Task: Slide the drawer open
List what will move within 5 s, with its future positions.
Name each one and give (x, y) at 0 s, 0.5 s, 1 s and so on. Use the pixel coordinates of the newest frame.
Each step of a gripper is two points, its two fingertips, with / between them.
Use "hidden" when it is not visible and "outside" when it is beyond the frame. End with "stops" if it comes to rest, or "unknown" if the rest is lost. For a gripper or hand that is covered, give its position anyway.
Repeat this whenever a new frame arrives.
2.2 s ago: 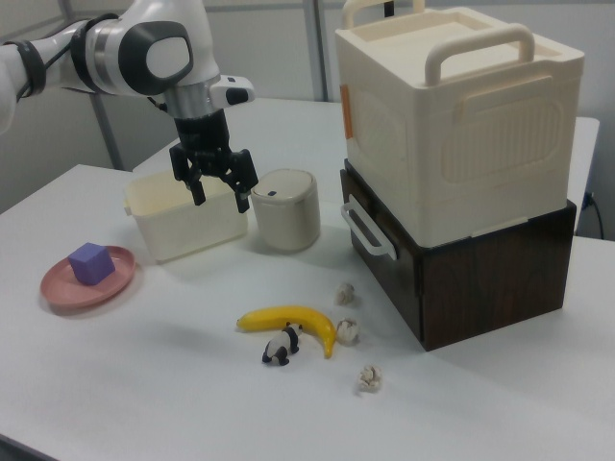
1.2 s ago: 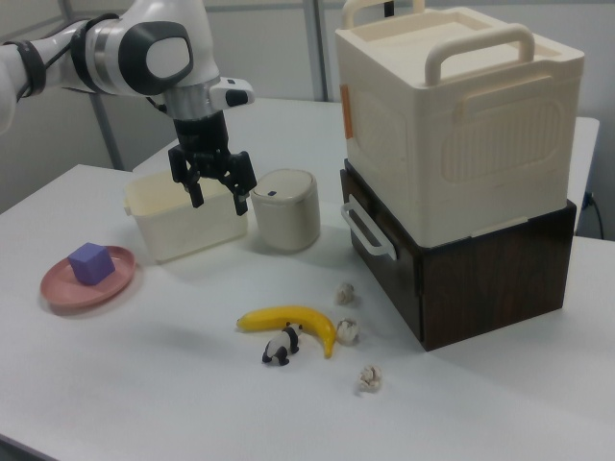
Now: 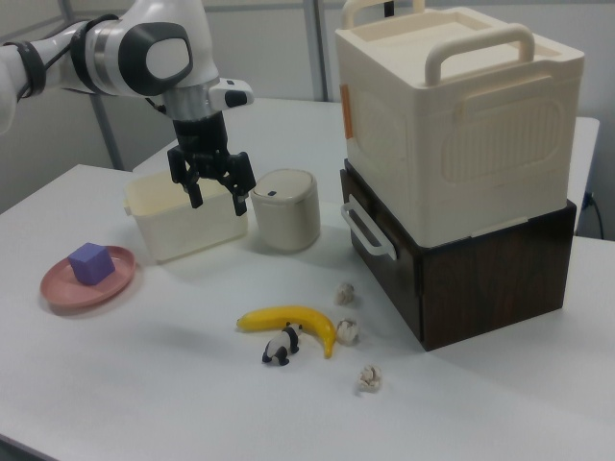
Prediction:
gripper: (242, 213)/(201, 207) (242, 213)/(201, 207) (250, 210)/(201, 212) (274, 200)/(221, 211) (295, 194)/(244, 210) (327, 191)/(283, 217) (338, 202)/(295, 230) (355, 216)/(314, 243) (361, 221)/(323, 246) (370, 220)/(337, 244) (361, 224)/(343, 238)

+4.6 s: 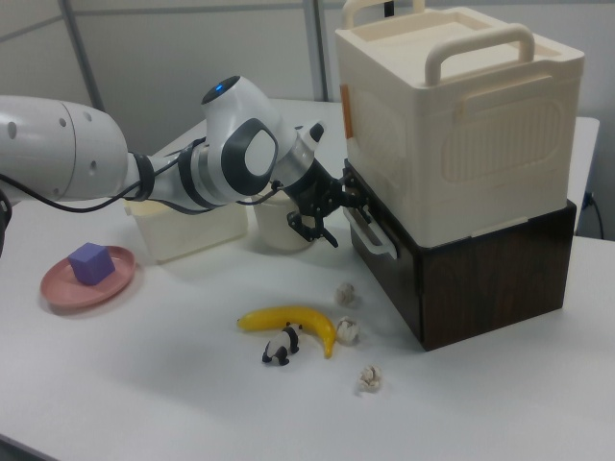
wooden drawer with white handle: (434, 223) (431, 223) (429, 224) (427, 225) (427, 225) (427, 225) (427, 225) (410, 229) (387, 235) (365, 242) (363, 242)
gripper: (369, 221)/(338, 243) (360, 223)/(343, 236) (348, 222)/(337, 231) (346, 225)/(336, 234) (356, 223)/(346, 232) (365, 233)/(354, 242) (361, 233)/(355, 239) (352, 236)/(345, 241) (320, 246)/(314, 251) (299, 253)/(293, 257) (293, 243)/(264, 263)

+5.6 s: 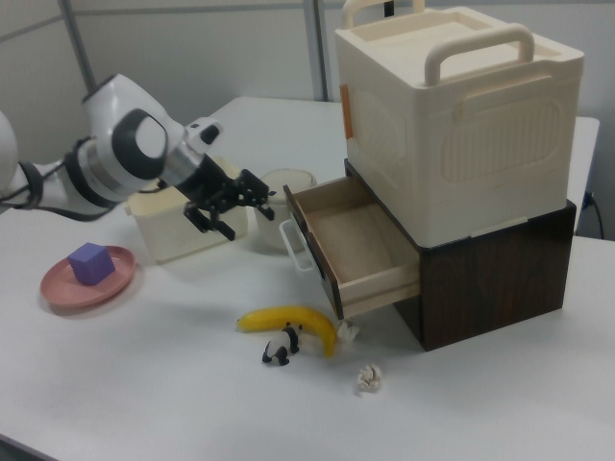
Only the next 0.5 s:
gripper: (273, 217)/(237, 237) (197, 222)/(159, 222)

